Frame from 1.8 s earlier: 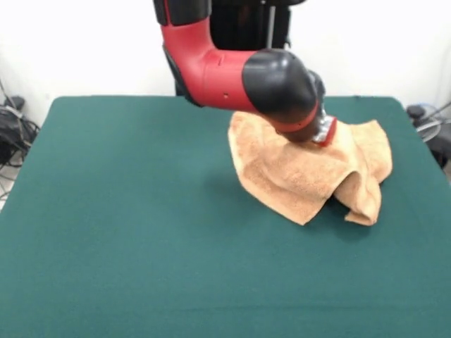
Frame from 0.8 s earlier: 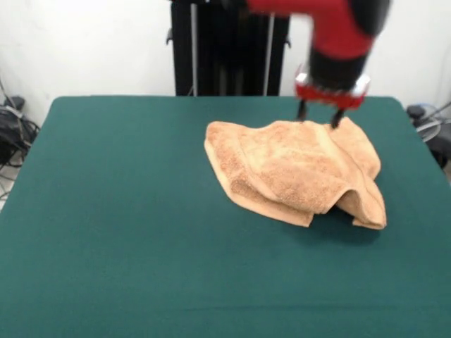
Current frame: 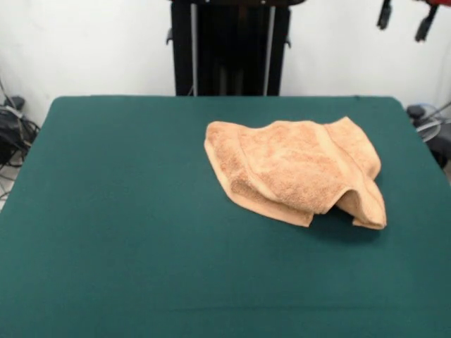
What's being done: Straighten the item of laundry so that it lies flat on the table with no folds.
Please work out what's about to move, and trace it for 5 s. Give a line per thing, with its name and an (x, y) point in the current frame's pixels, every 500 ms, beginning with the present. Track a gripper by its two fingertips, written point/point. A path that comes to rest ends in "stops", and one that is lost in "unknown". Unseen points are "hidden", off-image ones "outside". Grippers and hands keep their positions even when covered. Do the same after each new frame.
gripper: (418, 42)/(389, 34) (414, 95)/(382, 84) (404, 137)/(376, 118) (405, 141)/(390, 117) (403, 156)/(395, 131) (384, 174)/(378, 147) (373, 176)/(370, 149) (369, 193)/(366, 165) (363, 209)/(359, 181) (356, 213)/(353, 187) (358, 212)/(355, 186)

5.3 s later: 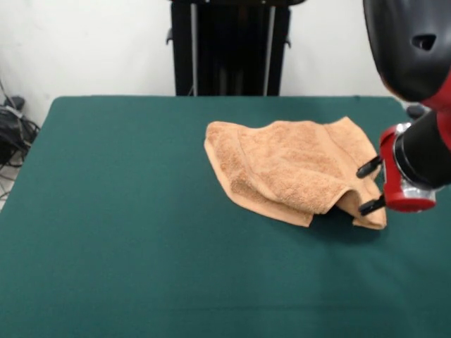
orange towel: (298, 169) (298, 169) (298, 169) (298, 169) (298, 169) (298, 169) (299, 170) (300, 170) (303, 171) (312, 172) (319, 174)
gripper: (361, 206)/(358, 178) (353, 189)/(352, 162) (338, 182)/(338, 156) (332, 204)/(331, 178) (345, 215)/(343, 190) (347, 218)/(344, 193) (352, 212)/(351, 205) (354, 209)/(354, 209) (363, 210)/(363, 210) (390, 201)/(390, 201) (401, 199)/(401, 199)

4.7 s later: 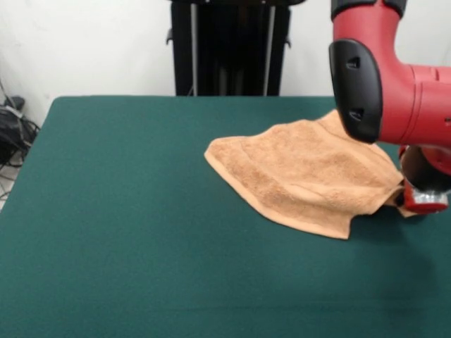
gripper: (397, 199)/(397, 199) (400, 200)/(400, 200) (397, 206)/(390, 184) (383, 208)/(375, 185) (376, 223)/(366, 199) (353, 237)/(345, 212) (331, 243)/(324, 217) (324, 256)/(315, 231) (331, 252)/(327, 245) (351, 245)/(351, 245) (369, 234)/(369, 234)

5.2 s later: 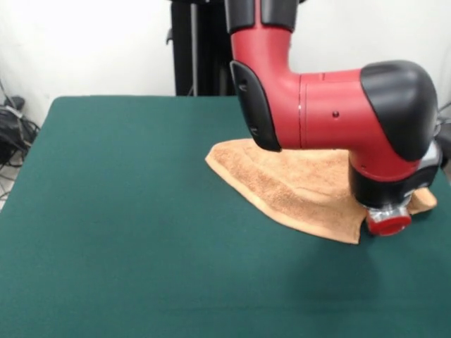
gripper: (372, 230)/(372, 230) (382, 215)/(382, 215) (390, 206)/(390, 206) (399, 197)/(399, 197) (383, 198)/(383, 198) (370, 200)/(370, 200) (379, 216)/(379, 216) (386, 220)/(386, 220) (390, 227)/(390, 227) (362, 228)/(362, 228) (346, 227)/(346, 227)

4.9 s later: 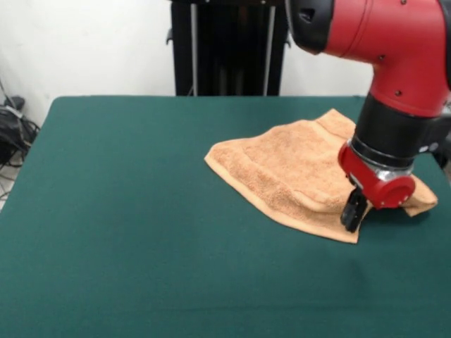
orange towel: (321, 175) (321, 175) (321, 175) (322, 175) (324, 177) (324, 177) (324, 177) (318, 190) (296, 223) (275, 230) (271, 232)
gripper: (346, 227)/(346, 227) (319, 214)/(319, 214) (297, 207)/(297, 207) (313, 205)/(313, 205) (323, 209)/(323, 209) (322, 213)/(322, 213) (321, 217)/(321, 217) (306, 242)/(306, 242) (278, 282)/(278, 282) (227, 283)/(227, 283) (225, 214)/(225, 214)

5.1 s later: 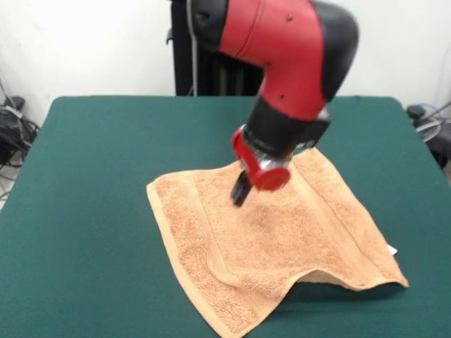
gripper: (235, 201)/(235, 201) (284, 172)/(284, 172) (300, 184)/(300, 184) (298, 205)/(298, 205) (297, 205)/(297, 205) (298, 205)/(298, 205) (299, 205)/(299, 205) (303, 204)/(303, 204) (309, 203)/(309, 203) stops

